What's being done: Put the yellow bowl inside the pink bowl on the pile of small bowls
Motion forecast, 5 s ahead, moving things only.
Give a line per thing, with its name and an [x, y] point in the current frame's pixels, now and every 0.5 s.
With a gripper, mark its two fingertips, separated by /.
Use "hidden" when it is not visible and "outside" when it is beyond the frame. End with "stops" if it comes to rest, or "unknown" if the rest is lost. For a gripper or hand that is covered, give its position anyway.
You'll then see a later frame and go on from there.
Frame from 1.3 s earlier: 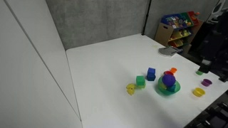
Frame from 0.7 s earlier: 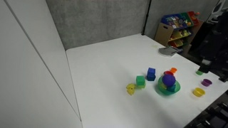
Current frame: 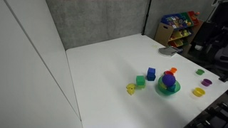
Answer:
gripper: [210, 58]/[196, 57] [204, 51]/[192, 50] [204, 51]/[193, 51] [208, 53]/[198, 54] [209, 56]/[200, 57] [209, 58]/[200, 59] [211, 67]/[202, 70] [210, 77]/[202, 80] [208, 83]/[201, 87] [207, 87]/[200, 92] [203, 88]/[200, 91]

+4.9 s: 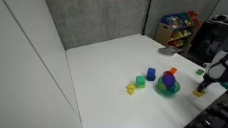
small yellow bowl: [199, 92] [196, 88] [190, 79] [184, 73] [178, 68] [174, 68] [172, 71] [170, 72] [169, 73] stops
gripper: [204, 88]/[200, 92] [199, 87]/[198, 88] [193, 78]/[193, 79] [184, 69]/[183, 69] [179, 66]/[178, 66] [177, 69]/[176, 69] [174, 71]/[173, 71] [173, 72]/[172, 73] [176, 71]/[170, 71] [181, 65]/[172, 66] [190, 57]/[181, 59]

